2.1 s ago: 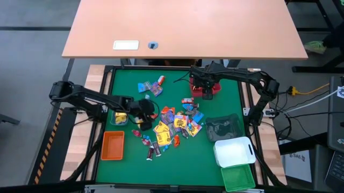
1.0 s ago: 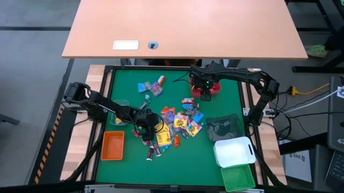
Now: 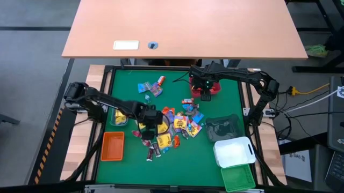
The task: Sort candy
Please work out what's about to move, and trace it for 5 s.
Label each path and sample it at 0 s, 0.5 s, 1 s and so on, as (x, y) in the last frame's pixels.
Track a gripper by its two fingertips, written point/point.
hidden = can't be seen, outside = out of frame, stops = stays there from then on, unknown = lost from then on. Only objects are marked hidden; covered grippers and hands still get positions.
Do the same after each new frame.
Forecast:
yellow candy packet: (161, 128) (155, 120) (131, 106) (125, 109) (122, 112) (121, 112) hidden hidden hidden hidden hidden
robot's left gripper: (156, 126)/(156, 126) (148, 117)/(148, 117) (124, 106)/(124, 106) (114, 111)/(114, 111) (112, 114)/(112, 114) (113, 113)/(115, 115) (128, 117)/(130, 119) (131, 118)/(132, 121) stops
robot's right gripper: (203, 93)/(204, 87) (203, 93)/(203, 87) (202, 93)/(203, 87) (203, 93)/(204, 87) (203, 88)/(204, 81) (189, 95)/(190, 89) (174, 109)/(174, 102) (172, 118)/(173, 112) (171, 119)/(173, 113) (171, 118)/(172, 116) (171, 117)/(171, 117)

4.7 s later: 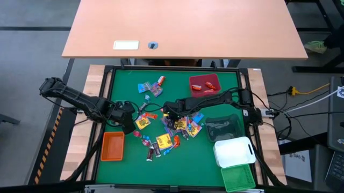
purple candy packet: (167, 120) (167, 120) (166, 122) (166, 124) (165, 124) (165, 124) (165, 124) (167, 122) (181, 123) (203, 128) hidden
robot's left gripper: (132, 118)/(134, 121) (132, 118)/(134, 121) (132, 118)/(134, 121) (133, 118)/(134, 121) (133, 117)/(135, 120) (133, 117)/(135, 120) (134, 117)/(136, 120) (140, 119)/(141, 122) (146, 120)/(147, 123) (147, 123)/(147, 127) (151, 128)/(150, 133)
robot's right gripper: (171, 117)/(171, 117) (171, 117)/(171, 117) (170, 116)/(170, 116) (169, 120)/(169, 120) (169, 121)/(169, 120) (167, 124)/(167, 118) (166, 126)/(167, 119) (167, 122)/(168, 121) (183, 122)/(183, 122) (210, 127)/(210, 127) (215, 123)/(215, 123)

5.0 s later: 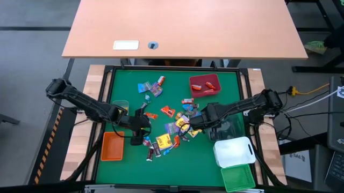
robot's left gripper: (151, 128)/(150, 133) (150, 132)/(149, 138) (147, 140)/(145, 147) (147, 140)/(144, 147) (147, 139)/(145, 146) (147, 140)/(145, 147) (146, 142)/(145, 145) (151, 145)/(150, 148) (141, 144)/(141, 148) (118, 143)/(119, 147) (108, 142)/(110, 145)
robot's right gripper: (215, 123)/(215, 123) (221, 124)/(220, 118) (222, 124)/(222, 117) (222, 124)/(222, 117) (222, 124)/(222, 117) (222, 124)/(222, 117) (222, 121)/(221, 114) (212, 117)/(213, 110) (194, 125)/(194, 117) (186, 129)/(185, 122) (182, 138)/(179, 131)

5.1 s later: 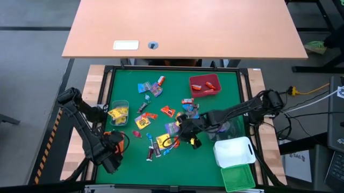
small orange wrapped candy: (176, 141) (176, 141) (177, 142) (177, 142) hidden hidden hidden hidden (210, 87) stops
robot's left gripper: (108, 142)/(110, 146) (113, 139)/(117, 145) (114, 141)/(118, 147) (120, 141)/(124, 147) (123, 140)/(127, 146) (132, 134)/(136, 140) (132, 126)/(134, 133) (137, 129)/(137, 136) (136, 131)/(135, 138) (136, 132)/(136, 139) (136, 136)/(136, 139)
robot's right gripper: (181, 140)/(177, 134) (178, 142)/(175, 137) (179, 143)/(175, 138) (179, 142)/(177, 139) (177, 140)/(177, 139) (182, 131)/(182, 130) (193, 102)/(193, 101) (205, 84)/(205, 83) (206, 83)/(207, 77) (204, 85)/(206, 79) (202, 86)/(203, 81)

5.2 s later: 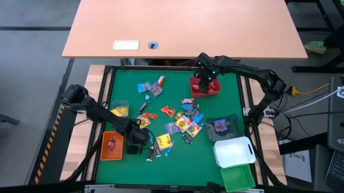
orange candy packet: (168, 111) (168, 111) (168, 111) (168, 111) (168, 111) (168, 111) (168, 111) hidden hidden hidden (202, 84)
robot's left gripper: (138, 138)/(138, 140) (131, 143)/(131, 145) (115, 142)/(116, 145) (114, 139)/(116, 145) (123, 137)/(125, 143) (125, 137)/(127, 143) (130, 133)/(133, 139) (135, 127)/(138, 133) (140, 123)/(141, 129) (142, 122)/(144, 127) (142, 121)/(144, 126)
robot's right gripper: (198, 88)/(200, 82) (190, 93)/(191, 87) (178, 106)/(177, 99) (173, 111)/(174, 104) (168, 113)/(170, 107) (168, 114)/(170, 108) (169, 113)/(170, 109) (172, 111)/(172, 108) (188, 98)/(188, 95) (199, 81)/(200, 78) (200, 81)/(203, 74)

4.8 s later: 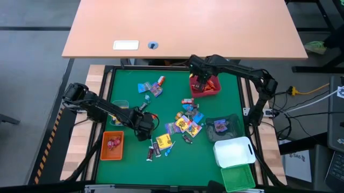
yellow candy packet: hidden hidden hidden hidden hidden hidden (124, 114) hidden (118, 110) stops
robot's left gripper: (142, 121)/(144, 127) (143, 121)/(145, 126) (142, 121)/(144, 126) (145, 124)/(145, 124) (143, 121)/(143, 121) (129, 114)/(129, 114) (122, 116)/(122, 116) (116, 115)/(116, 115) (121, 119)/(121, 119) (125, 121)/(127, 124) (129, 122)/(131, 125)
robot's right gripper: (201, 80)/(203, 75) (198, 84)/(202, 76) (196, 87)/(200, 80) (191, 101)/(193, 93) (184, 125)/(182, 115) (191, 139)/(188, 129) (198, 146)/(193, 136) (197, 140)/(193, 130) (190, 127)/(187, 117) (175, 130)/(173, 121) (174, 134)/(171, 125)

